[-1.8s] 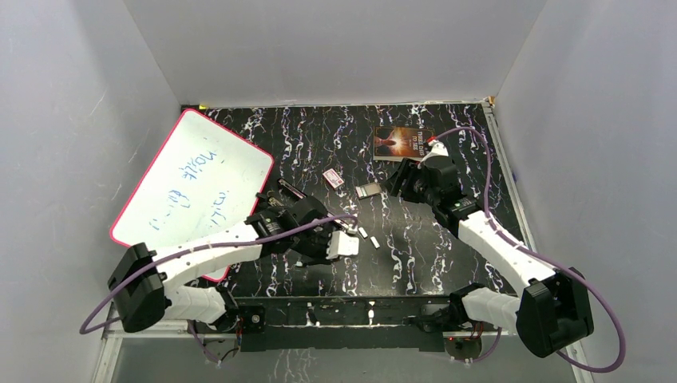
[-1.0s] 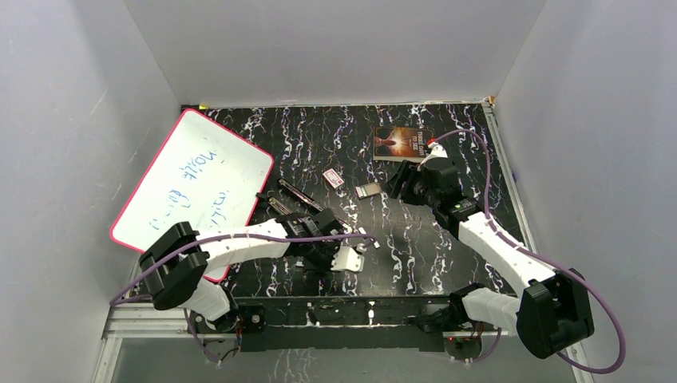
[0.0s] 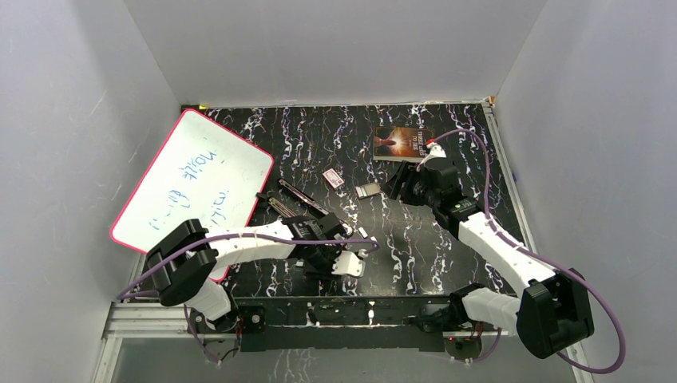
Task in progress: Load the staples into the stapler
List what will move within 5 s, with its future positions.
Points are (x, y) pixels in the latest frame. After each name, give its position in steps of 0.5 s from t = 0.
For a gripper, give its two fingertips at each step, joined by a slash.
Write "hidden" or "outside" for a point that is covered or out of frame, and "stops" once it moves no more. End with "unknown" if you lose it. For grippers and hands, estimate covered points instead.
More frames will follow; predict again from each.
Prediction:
robot's left gripper: (323, 266)/(321, 277) (339, 239)/(338, 253) (321, 193)/(335, 208) (288, 172)/(310, 178) (282, 174)/(307, 179) (280, 175)/(305, 179) stops
robot's right gripper: (383, 186)/(398, 190) (383, 183)/(404, 187) (389, 181)/(412, 182) (383, 189)/(406, 186) (339, 237)/(356, 218) (330, 287)/(338, 262) (333, 284)/(343, 262) (332, 285)/(341, 263) (328, 286)/(337, 263) (326, 288)/(333, 266) (321, 282)/(328, 262)

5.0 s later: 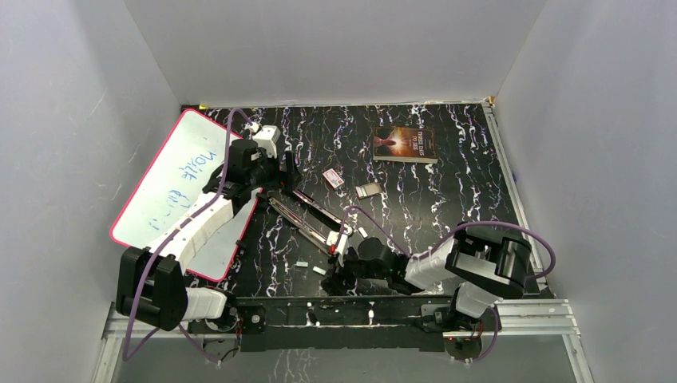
silver staple strip: (319, 270) (319, 270) (319, 270) (318, 272) (316, 273) (315, 269) (324, 247) (330, 234) hidden (378, 197) (379, 197)
robot's left gripper: (277, 173)/(302, 176) (277, 173)/(302, 176) (276, 173)/(301, 176) (277, 173)/(301, 176) (276, 172)/(300, 175) (275, 172)/(300, 174) (275, 173)/(300, 175) (275, 184)/(300, 184) (313, 244)/(336, 251) (323, 255)/(348, 263) (331, 250)/(356, 257)
robot's right gripper: (321, 283)/(328, 262) (318, 279)/(325, 261) (319, 277)/(323, 266) (319, 276)/(321, 271) (319, 275)/(320, 272) (318, 270)/(318, 268) (323, 238)/(325, 236) (348, 223)/(350, 222) (374, 203)/(377, 202) stops

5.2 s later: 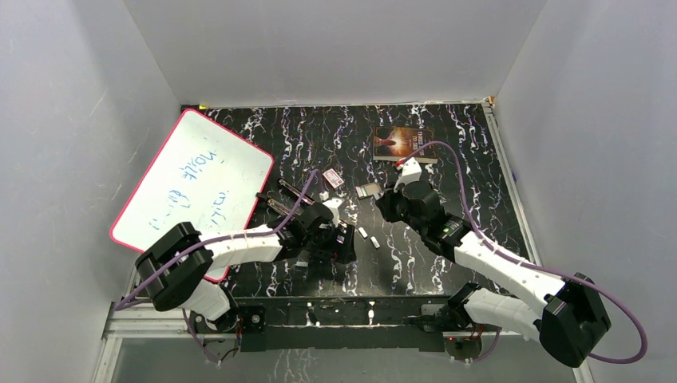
silver staple strip: (380, 197) (356, 212) (331, 228) (325, 220) (324, 221) (322, 226) stops
robot's left gripper: (332, 249)/(356, 257) (318, 211)/(342, 220) (289, 171)/(314, 173) (283, 174)/(308, 177) (282, 178)/(307, 181) stops
robot's right gripper: (378, 201)/(380, 200) (370, 204)/(372, 203) (349, 228)/(350, 226) (331, 229)/(332, 227) (327, 221)/(328, 219) (326, 224)/(327, 222) (325, 228)/(326, 227) (324, 229)/(326, 227) stops

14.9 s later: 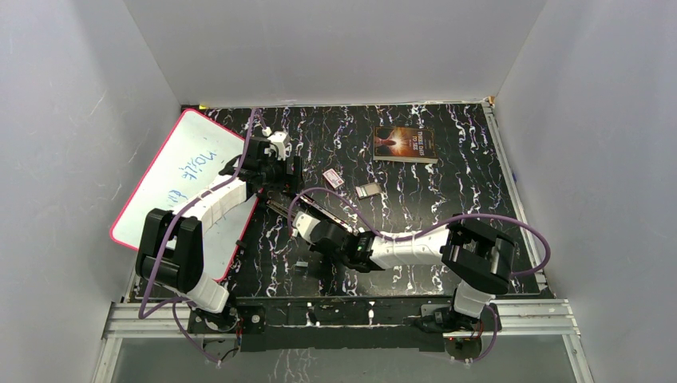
robot's right gripper: (326, 239)/(328, 235) (325, 239)/(328, 235) (330, 238)/(332, 235) (326, 236)/(328, 233) (323, 232)/(326, 229) (325, 238)/(331, 230) (310, 237)/(317, 224) (315, 240)/(321, 227) (316, 240)/(321, 228) stops

